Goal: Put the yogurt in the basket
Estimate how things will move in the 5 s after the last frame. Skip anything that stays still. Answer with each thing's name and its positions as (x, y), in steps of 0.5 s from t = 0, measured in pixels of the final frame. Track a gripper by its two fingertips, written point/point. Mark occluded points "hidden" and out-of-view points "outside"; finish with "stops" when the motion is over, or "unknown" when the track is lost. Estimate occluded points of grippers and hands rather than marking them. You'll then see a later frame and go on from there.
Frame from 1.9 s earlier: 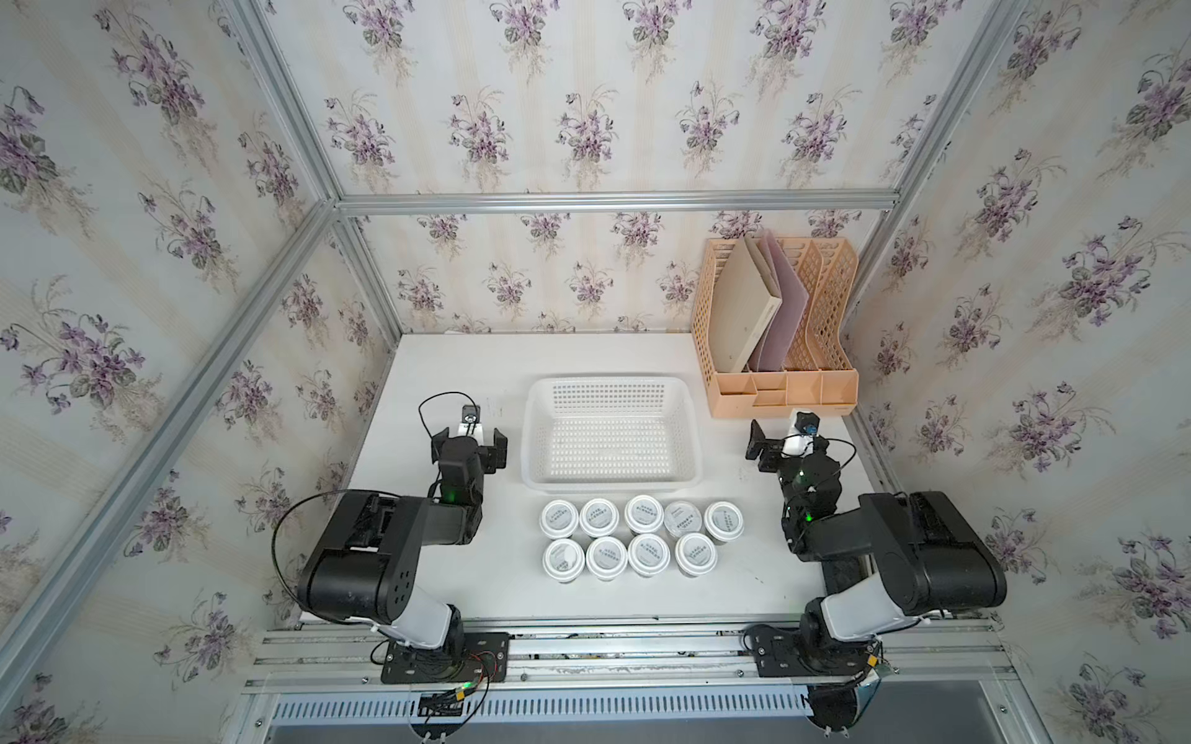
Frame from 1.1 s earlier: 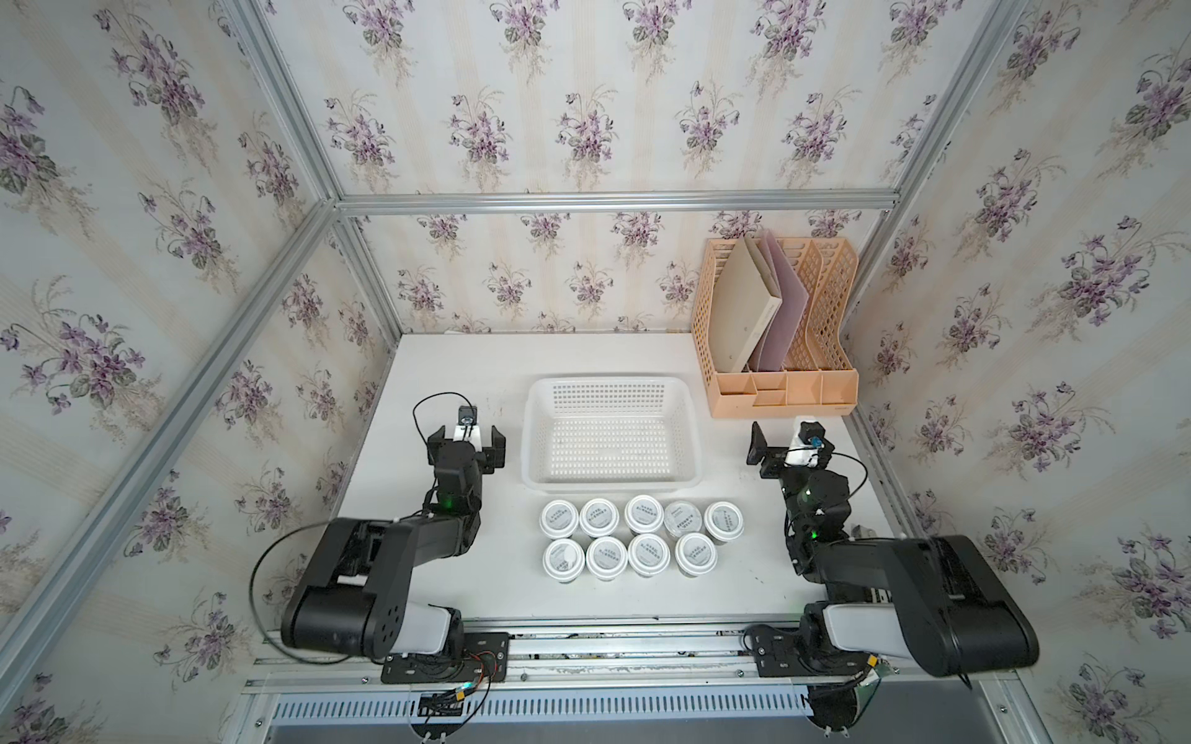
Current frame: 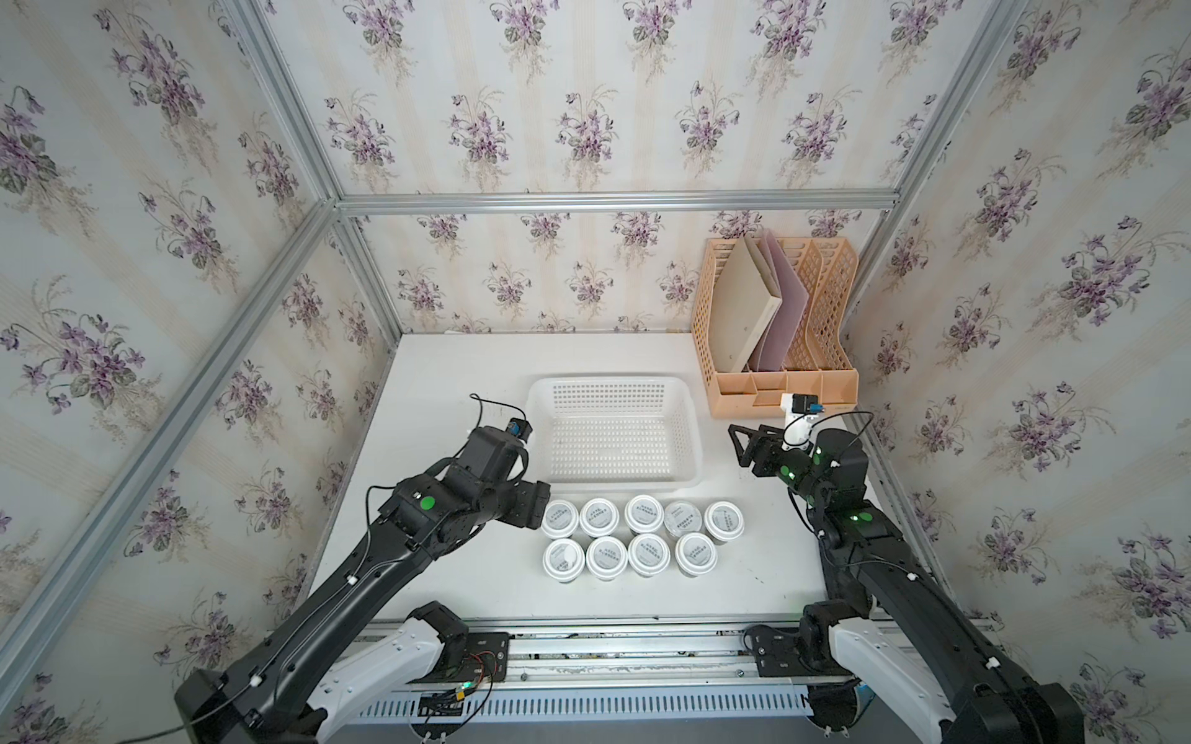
white yogurt cup: (560, 519) (560, 519) hidden hidden hidden hidden hidden hidden hidden hidden (551, 433)
robot's left gripper: (504, 484)/(547, 496) (520, 501)/(558, 515) (536, 505)/(572, 517) (539, 508)/(577, 522) (540, 512)/(576, 526) (542, 514)/(575, 527) (541, 514)/(571, 525) (521, 510)/(553, 520) (513, 508)/(546, 519) (513, 484)/(547, 496) (534, 431)/(566, 444)
robot's right gripper: (731, 427)/(759, 428) (719, 433)/(744, 431) (714, 433)/(739, 431) stops

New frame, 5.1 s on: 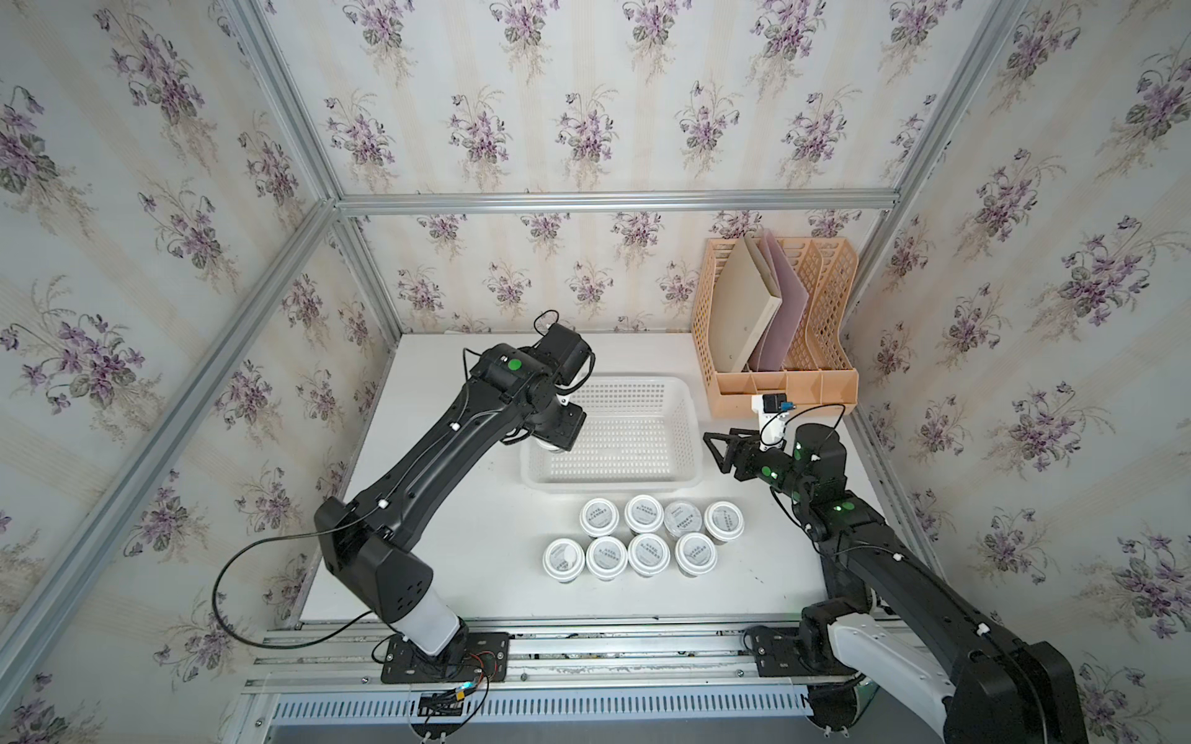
white yogurt cup: (551, 433) (564, 409) (564, 411) (559, 415) (557, 418) (558, 418) (558, 418) (558, 416) (555, 415) hidden (556, 413)
robot's left gripper: (538, 423)/(570, 437) (553, 398)/(583, 409) (554, 401)/(582, 412) (545, 404)/(573, 414) (547, 409)/(574, 418) (547, 407)/(576, 417) (547, 407)/(575, 416) (542, 405)/(576, 417) (533, 394)/(572, 407) (531, 414)/(573, 428) (520, 450)/(561, 462)

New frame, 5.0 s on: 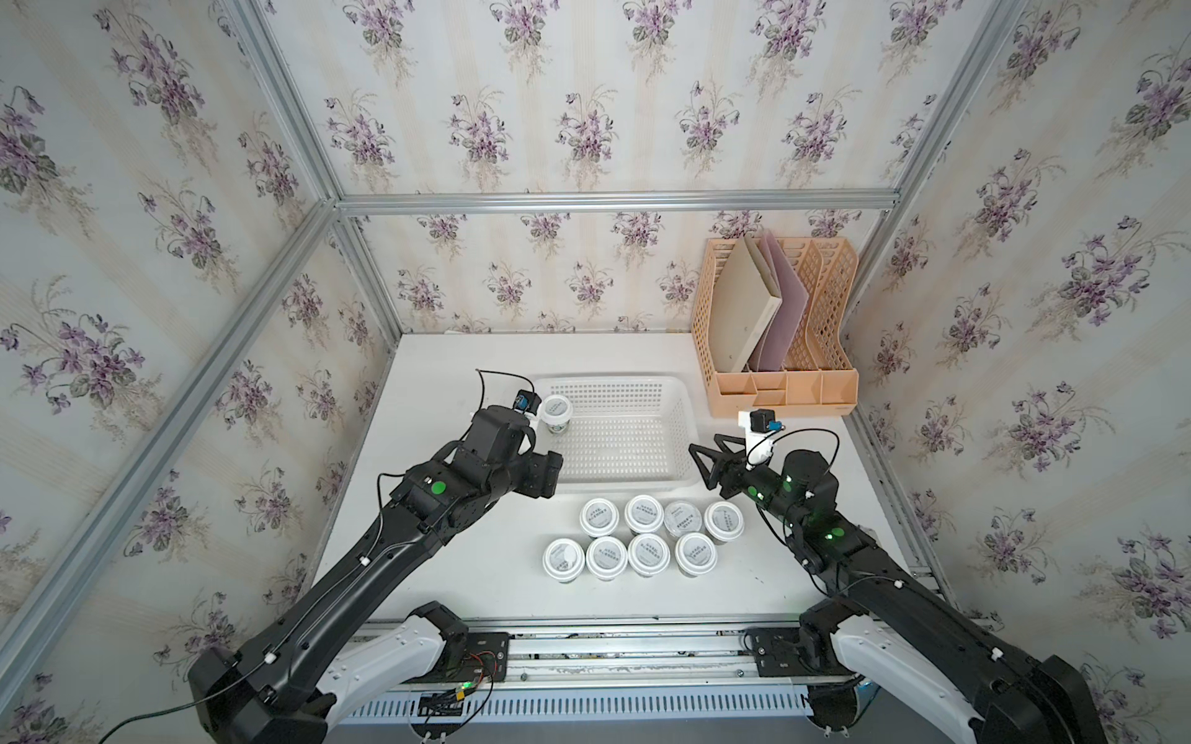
robot's left gripper: (520, 450)/(561, 462) (521, 494)/(555, 507) (530, 529)/(563, 546) (542, 532)/(576, 551) (547, 538)/(581, 556) (545, 541)/(580, 560) (545, 544)/(579, 563) stops

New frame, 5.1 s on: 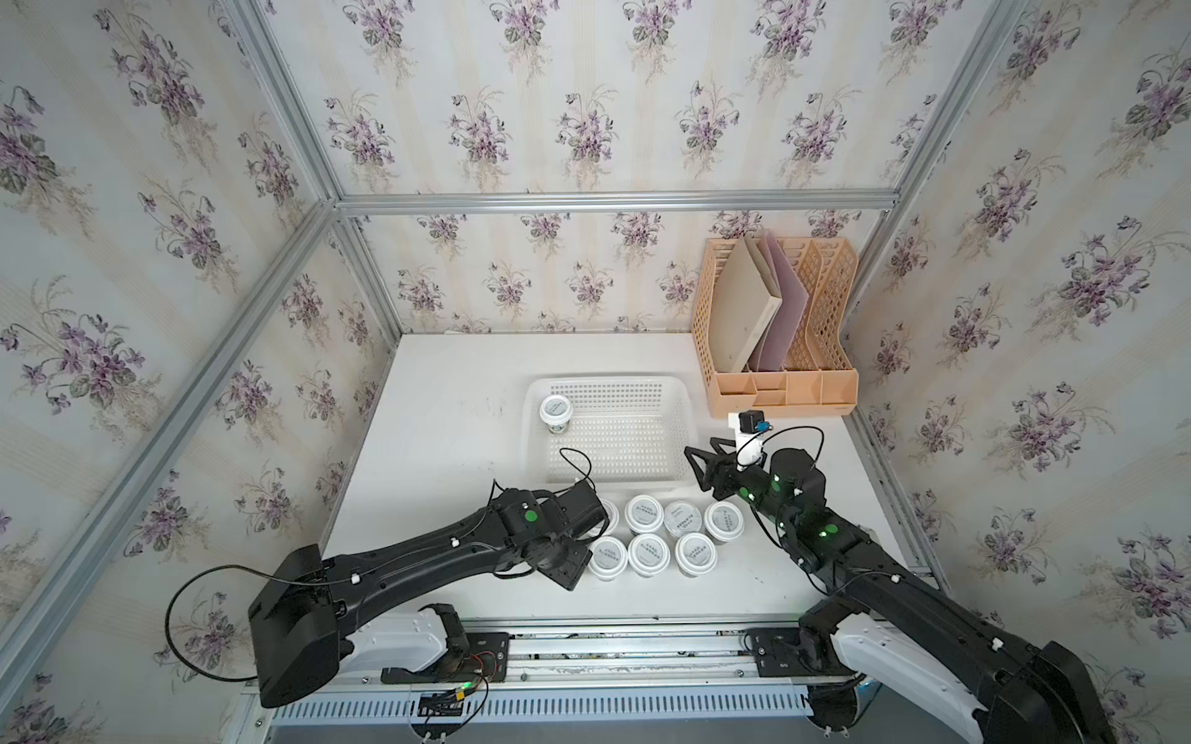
robot's left gripper: (546, 552)/(577, 571) (544, 549)/(579, 570) (548, 548)/(580, 568) (547, 549)/(577, 568) (546, 544)/(575, 562) (539, 513)/(570, 532) (546, 445)/(579, 463) (547, 423)/(576, 439) (553, 417)/(581, 430) (545, 425)/(573, 437) (541, 428)/(568, 440)

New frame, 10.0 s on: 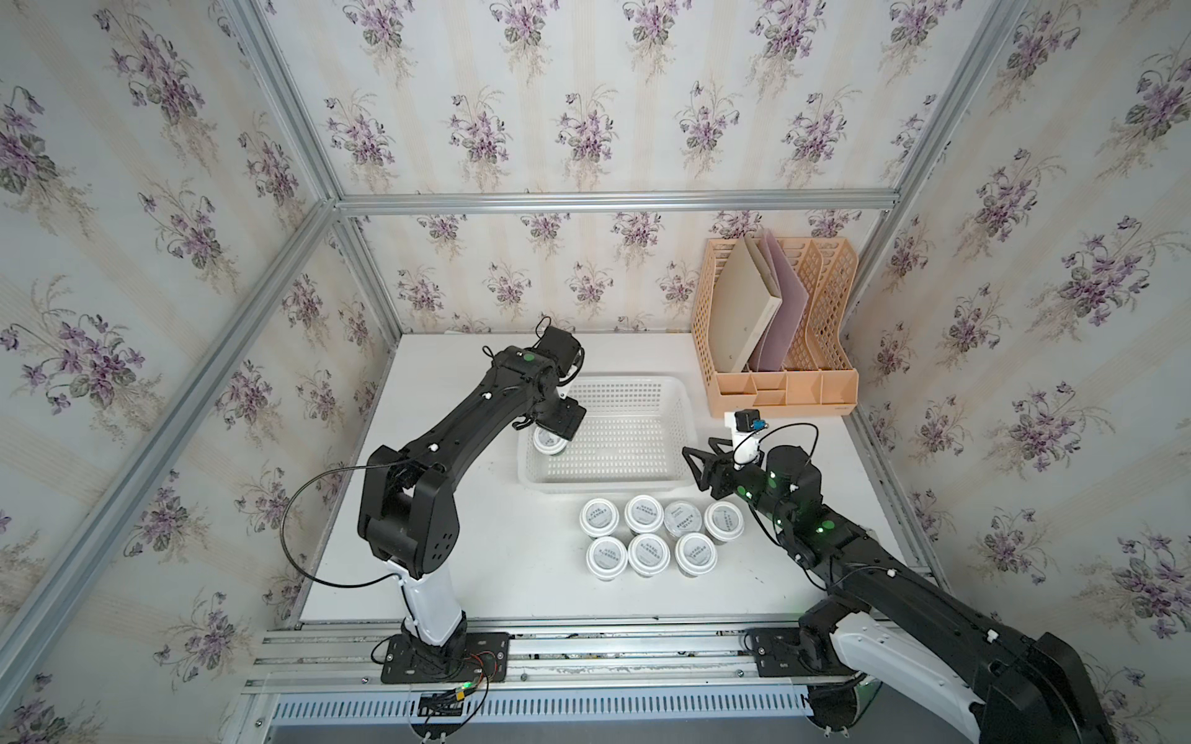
robot's left gripper: (534, 413)/(571, 430) (532, 428)/(570, 446) (537, 425)/(572, 442) (540, 428)/(571, 443) (541, 430)/(570, 443) (539, 431)/(569, 443) (536, 423)/(570, 437) (544, 416)/(580, 432) (569, 456)/(605, 477) (576, 486)/(614, 509) (584, 501)/(620, 525)

